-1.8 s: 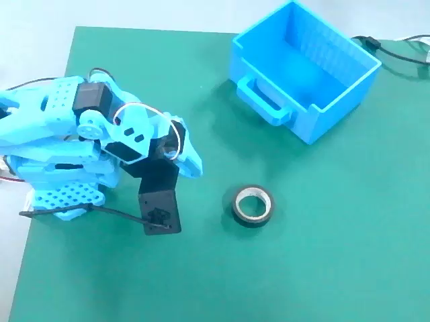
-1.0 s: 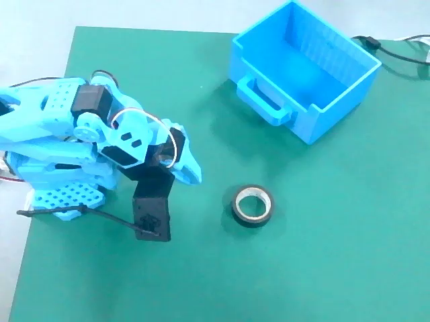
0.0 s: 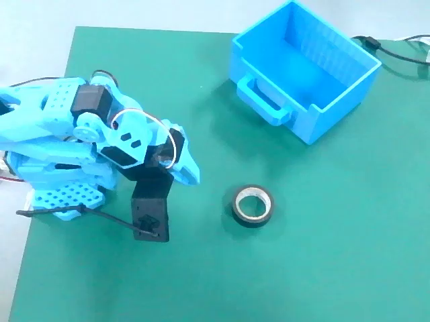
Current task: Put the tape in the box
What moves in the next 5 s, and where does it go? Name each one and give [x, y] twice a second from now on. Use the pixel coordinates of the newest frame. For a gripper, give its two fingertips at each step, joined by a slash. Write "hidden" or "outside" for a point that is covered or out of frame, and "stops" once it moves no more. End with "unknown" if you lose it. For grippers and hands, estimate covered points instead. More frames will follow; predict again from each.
black tape roll: [253, 206] [253, 206] [253, 206] [253, 206] [253, 206] [253, 206] [248, 205] [247, 201] [269, 150] [297, 87] [312, 50]
gripper: [197, 182]/[198, 182] [208, 163]/[208, 163] [215, 184]/[220, 184] [216, 200]/[237, 204] [212, 202]/[239, 208] [217, 201]/[244, 206] [224, 204]/[241, 207] [227, 203]/[228, 204] [256, 169]/[258, 169] [305, 79]/[307, 78] [294, 57]/[296, 56]

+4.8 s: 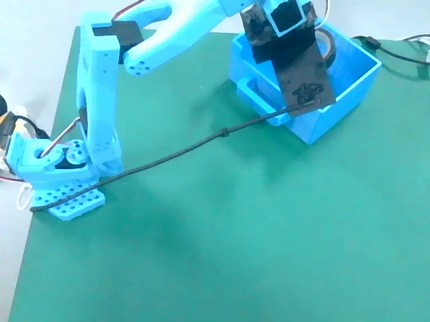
black tape roll: [314, 49] [310, 50] [306, 52] [303, 84] stops
gripper: [298, 61]/[299, 60] [299, 62]/[300, 61] [294, 59]/[295, 58] [296, 58]/[327, 41] [313, 75]/[349, 58] [279, 85]/[323, 70] [217, 120]/[248, 108] [203, 166]/[220, 161] [194, 182]/[204, 179] [197, 185]/[201, 185] [197, 185]/[197, 185]

